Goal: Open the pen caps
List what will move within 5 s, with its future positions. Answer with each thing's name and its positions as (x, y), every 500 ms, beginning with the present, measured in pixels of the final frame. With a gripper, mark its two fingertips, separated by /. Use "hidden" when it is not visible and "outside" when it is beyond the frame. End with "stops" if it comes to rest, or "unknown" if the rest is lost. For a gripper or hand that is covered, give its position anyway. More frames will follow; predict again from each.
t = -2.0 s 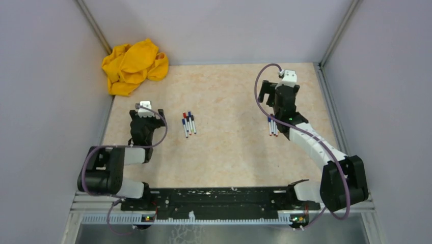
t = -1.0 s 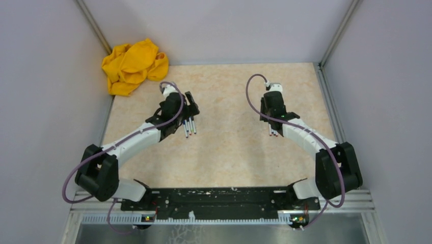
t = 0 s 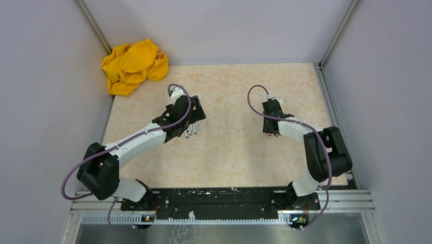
white pen with red end: (269, 127) (267, 126) (247, 126) (235, 125) (230, 126) (228, 127) (227, 127) (228, 127) (231, 129) (234, 129) (234, 118)
blue pen cap: hidden hidden (244, 117) hidden hidden (225, 118) (224, 119) (225, 118) (219, 111) (211, 104) (210, 107)
robot's left gripper: (185, 116)/(202, 111) (185, 116)/(202, 111) (207, 114)/(222, 110) (221, 123)/(233, 118) (225, 120)/(232, 116) (223, 118)/(226, 116) (225, 116)/(225, 116) (226, 115)/(226, 115) (223, 112)/(223, 112) (213, 102)/(213, 102) (212, 108)/(212, 108)
robot's right gripper: (268, 129)/(271, 130) (268, 127)/(268, 127) (249, 127)/(249, 127) (233, 125)/(233, 125) (229, 126)/(229, 126) (229, 127)/(229, 127) (227, 128)/(228, 128) (225, 128)/(228, 127) (225, 125)/(225, 125) (231, 128)/(231, 128) (232, 115)/(233, 115)

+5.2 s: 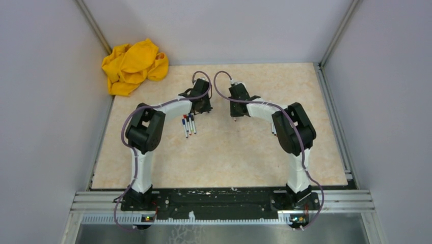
white pen with dark end: (273, 126) (273, 126) (273, 126) (273, 126) (273, 126) (273, 126) (272, 126) (267, 124) (255, 124) (242, 123) (233, 120)
robot's left gripper: (207, 109)/(210, 109) (206, 110)/(212, 109) (206, 110)/(214, 109) (203, 109)/(212, 107) (203, 107)/(212, 104) (204, 107)/(213, 104) (205, 107)/(214, 104) (205, 107)/(214, 105) (208, 108)/(217, 105) (223, 111)/(230, 109) (226, 114)/(232, 112)
robot's right gripper: (233, 114)/(234, 114) (232, 114)/(236, 114) (233, 114)/(237, 114) (249, 112)/(256, 112) (263, 123)/(269, 124) (268, 124)/(275, 124) (267, 124)/(274, 125) (268, 124)/(270, 124) (265, 125)/(265, 125) (242, 123)/(243, 123) (231, 118)/(231, 118)

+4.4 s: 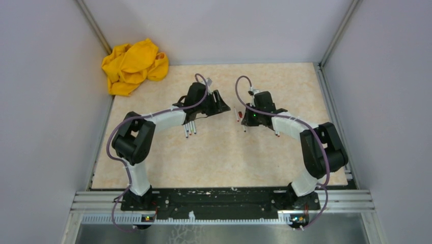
white pen with dark end: (243, 123) (234, 121) (228, 120) (226, 123) (226, 125) (228, 130) (233, 125) (239, 119) (242, 116) stops
red pen cap: (240, 115) hidden hidden hidden hidden (221, 106) hidden hidden hidden hidden (207, 111)
robot's left gripper: (223, 111)/(230, 109) (226, 114)/(232, 112) (226, 114)/(231, 111) (227, 112)/(227, 112) (227, 114)/(228, 113) (225, 112)/(226, 111) (213, 102)/(214, 102) (205, 105)/(206, 104) (204, 107)/(207, 106) stops
robot's right gripper: (242, 123)/(243, 123) (231, 118)/(231, 118) (227, 119)/(227, 119) (226, 121)/(226, 121) (223, 120)/(225, 120) (223, 121)/(223, 121) (232, 127)/(232, 127) (239, 111)/(239, 111) (242, 113)/(242, 113) stops

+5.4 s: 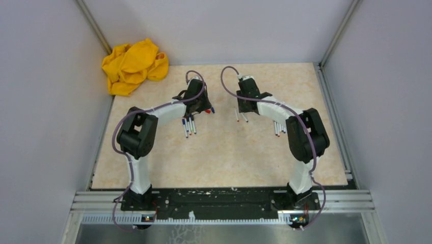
white pen with blue end: (276, 128) (276, 128) (276, 128) (276, 128) (275, 127) (275, 127) (272, 126) (268, 126) (249, 124) (236, 123) (234, 122)
robot's left gripper: (207, 107)/(211, 105) (210, 105)/(218, 103) (212, 106)/(220, 103) (212, 106)/(221, 104) (212, 106)/(221, 104) (212, 106)/(221, 104) (212, 107)/(221, 105) (213, 107)/(222, 105) (227, 106)/(234, 105) (230, 109)/(236, 107) (228, 112)/(234, 110)
robot's right gripper: (242, 108)/(249, 107) (265, 116)/(271, 116) (271, 121)/(276, 121) (271, 122)/(276, 123) (271, 124)/(276, 124) (272, 124)/(276, 124) (271, 124)/(275, 125) (271, 124)/(271, 124) (246, 122)/(246, 122) (233, 119)/(233, 119) (233, 120)/(233, 120)

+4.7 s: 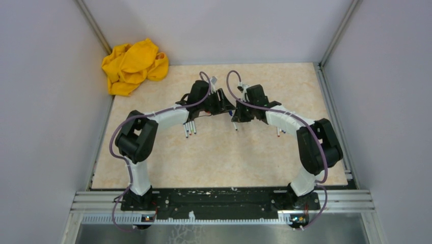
white pen with blue end: (234, 123) (233, 122) (230, 122) (227, 122) (225, 123) (225, 123) (225, 123) (225, 126) (230, 129) (237, 125) (241, 117)
blue pen cap: (231, 113) hidden hidden hidden hidden hidden hidden hidden hidden hidden (210, 107)
robot's left gripper: (229, 111)/(235, 108) (226, 115)/(233, 112) (227, 114)/(233, 112) (226, 115)/(230, 112) (225, 114)/(227, 112) (225, 113)/(226, 113) (225, 113)/(227, 112) (224, 112)/(225, 111) (210, 97)/(211, 96) (205, 106)/(207, 105) (202, 103)/(206, 101)
robot's right gripper: (233, 120)/(233, 120) (232, 119)/(232, 119) (228, 120)/(228, 120) (225, 120)/(225, 120) (224, 120)/(224, 120) (224, 120)/(224, 120) (223, 120)/(224, 120) (222, 120)/(222, 120) (230, 134)/(230, 134) (237, 118)/(237, 118) (241, 115)/(241, 115)

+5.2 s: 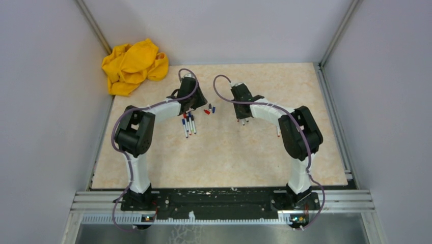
white pen with red cap and orange end: (278, 127) (278, 127) (278, 127) (278, 127) (278, 127) (279, 127) (279, 127) (278, 126) (275, 125) (272, 125) (249, 125)
robot's left gripper: (202, 103)/(206, 101) (202, 103)/(208, 100) (202, 99)/(208, 97) (218, 104)/(224, 103) (222, 109)/(228, 108) (222, 109)/(228, 108) (222, 109)/(228, 108) (222, 109)/(228, 108) (222, 110)/(228, 109) (222, 110)/(229, 109) (229, 108)/(236, 107)
robot's right gripper: (241, 116)/(241, 116) (239, 117)/(242, 116) (240, 112)/(245, 111) (264, 122)/(270, 122) (270, 126)/(276, 126) (272, 126)/(278, 126) (274, 125)/(280, 126) (274, 125)/(279, 126) (273, 127)/(277, 127) (273, 126)/(273, 126) (249, 125)/(249, 125)

